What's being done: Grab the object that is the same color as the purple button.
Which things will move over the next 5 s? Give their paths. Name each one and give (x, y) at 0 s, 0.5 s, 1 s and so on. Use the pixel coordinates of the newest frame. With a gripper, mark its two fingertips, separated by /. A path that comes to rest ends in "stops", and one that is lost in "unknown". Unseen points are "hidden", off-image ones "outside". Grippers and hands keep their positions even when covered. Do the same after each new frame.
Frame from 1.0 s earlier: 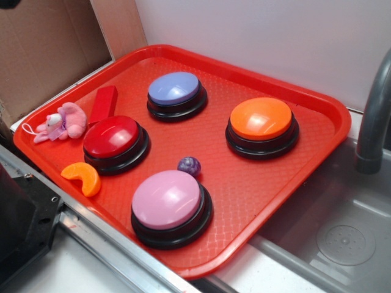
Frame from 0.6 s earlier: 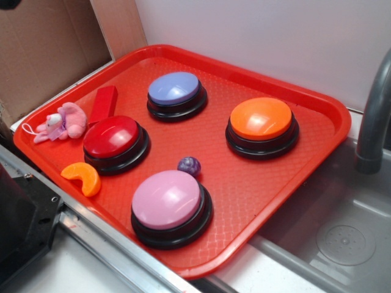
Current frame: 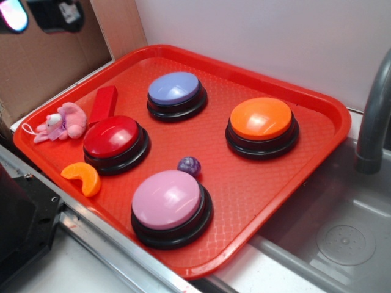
small purple marbled ball: (189, 167) (189, 167) (189, 167) (189, 167) (189, 167) (189, 167) (189, 167) (189, 167) (170, 136) (133, 55) (114, 16)
robot's right gripper: (27, 30)/(72, 29) (78, 75)/(131, 65) (117, 110)/(170, 99) (146, 140)/(198, 134) (158, 156)/(208, 154) (169, 164)/(219, 161) (177, 172)/(225, 168) (186, 171)/(222, 168) (169, 137)/(200, 136) (138, 62)/(167, 66) (113, 8)/(140, 7)

